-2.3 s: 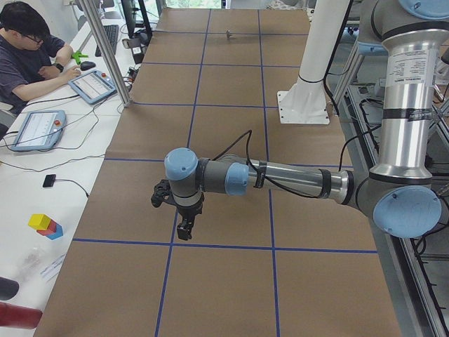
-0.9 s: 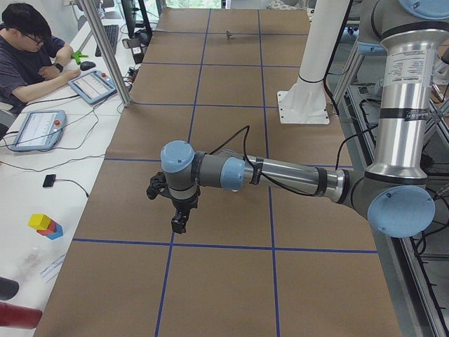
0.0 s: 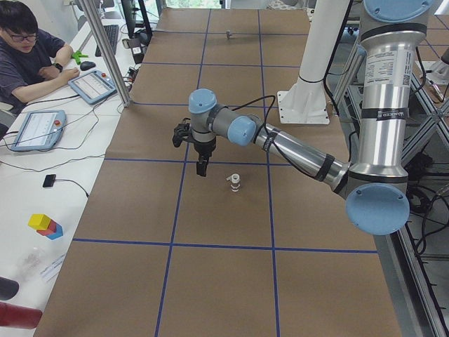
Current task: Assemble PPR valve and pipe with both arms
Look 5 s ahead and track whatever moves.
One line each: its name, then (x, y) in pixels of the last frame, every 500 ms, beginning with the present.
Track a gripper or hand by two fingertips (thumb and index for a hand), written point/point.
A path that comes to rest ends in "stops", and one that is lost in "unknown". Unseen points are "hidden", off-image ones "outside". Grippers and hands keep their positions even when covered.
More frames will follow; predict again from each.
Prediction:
white PPR valve: (235, 183) (235, 183) (235, 183) (235, 183) (235, 183) (236, 181) (237, 173) (225, 134) (214, 96) stops
robot's left gripper: (203, 176)/(209, 158) (225, 179)/(228, 162) (231, 184)/(233, 167) (230, 187)/(233, 171) (232, 187)/(234, 174) (233, 186)/(235, 177) (237, 171)/(238, 163) (226, 119)/(226, 113) (213, 95)/(213, 90) (210, 94)/(210, 89) (211, 97)/(210, 93)

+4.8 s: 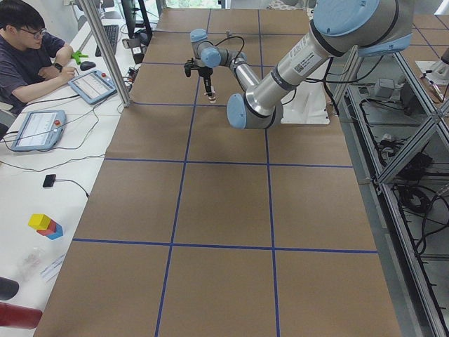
hand on the right: (72, 68)/(76, 71) (72, 68)/(77, 71) (72, 68)/(77, 70) (73, 68)/(77, 70) (74, 68)/(78, 70) (75, 68)/(79, 70) (75, 68)/(80, 70) (76, 67)/(81, 70) (76, 67)/(81, 70) (66, 64)/(71, 67) (60, 63)/(64, 65)
robot's left gripper: (210, 96)/(210, 91) (211, 99)/(211, 94) (211, 100)/(211, 91) (207, 99)/(207, 88) (204, 109)/(207, 98) (200, 120)/(205, 107) stops
robot's right gripper: (221, 7)/(221, 1) (221, 7)/(221, 1) (221, 7)/(221, 2) (220, 7)/(220, 1) (222, 9)/(221, 4) (226, 20)/(224, 15) (228, 30)/(225, 25) (229, 35)/(226, 30) (230, 37)/(226, 33) stops

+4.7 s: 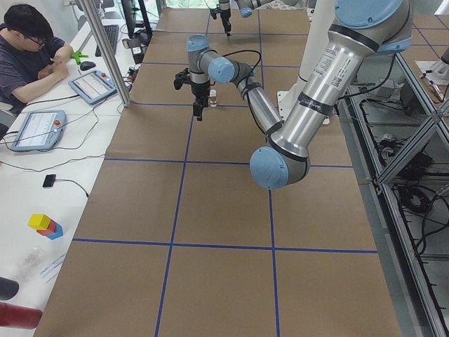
small metal pipe fitting: (229, 34) (225, 31) (220, 31) (216, 46) (211, 61) (209, 74) hidden hidden hidden hidden hidden
hand on the right: (62, 63)/(66, 66) (58, 64)/(62, 65) (55, 64)/(58, 64) stops
robot's left gripper: (200, 121)/(206, 108) (200, 121)/(206, 108) (200, 121)/(205, 108) (196, 132)/(203, 119) (193, 147)/(201, 134) (194, 153)/(202, 140) stops
robot's right gripper: (230, 38)/(228, 35) (230, 38)/(228, 36) (220, 30)/(219, 28) (206, 28)/(206, 26) (209, 57)/(210, 55) (208, 82)/(209, 79) (208, 86)/(209, 83) (209, 86)/(210, 84) (211, 87)/(212, 85) stops

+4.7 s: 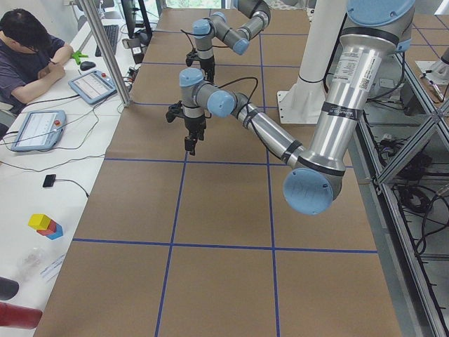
hand on the right: (53, 63)/(57, 62) (53, 63)/(57, 63) (53, 64)/(57, 63) (53, 64)/(57, 63) (53, 64)/(57, 63) (53, 64)/(57, 63) (52, 64)/(56, 63) (51, 63)/(55, 62) (41, 67)/(47, 66) (22, 78)/(32, 78) (25, 84)/(32, 85)

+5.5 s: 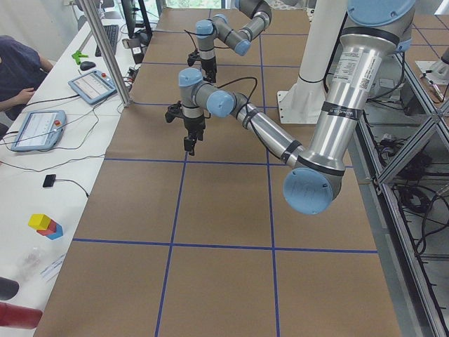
hand on the right: (31, 88)/(35, 92) (30, 88)/(35, 92) (31, 89)/(35, 92) (31, 90)/(36, 92) (31, 92)/(35, 94) (30, 97)/(35, 99) (34, 91)/(39, 93) (46, 77)/(51, 80) (70, 60)/(76, 62) (77, 55)/(84, 57) (77, 56)/(82, 59)
robot's left gripper: (192, 155)/(200, 141) (192, 155)/(200, 142) (192, 155)/(200, 142) (192, 155)/(200, 142) (192, 155)/(200, 142) (192, 155)/(200, 142) (192, 155)/(200, 141) (190, 155)/(199, 141) (183, 166)/(192, 151) (180, 201)/(189, 181) (186, 238)/(195, 214)
robot's right gripper: (212, 92)/(216, 84) (212, 92)/(216, 84) (212, 93)/(216, 85) (212, 93)/(216, 86) (213, 93)/(216, 86) (214, 90)/(216, 88) (214, 82)/(214, 81) (203, 58)/(207, 53) (199, 35)/(200, 28) (211, 20)/(211, 13) (216, 19)/(216, 13)

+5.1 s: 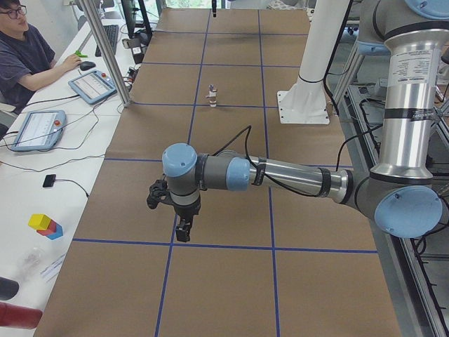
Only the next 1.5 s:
robot's left gripper: (188, 243)/(196, 219) (187, 256)/(194, 231) stops
robot's right gripper: (216, 19)/(216, 13) (216, 16)/(217, 11) (215, 11)/(217, 6) (216, 9)/(219, 4)

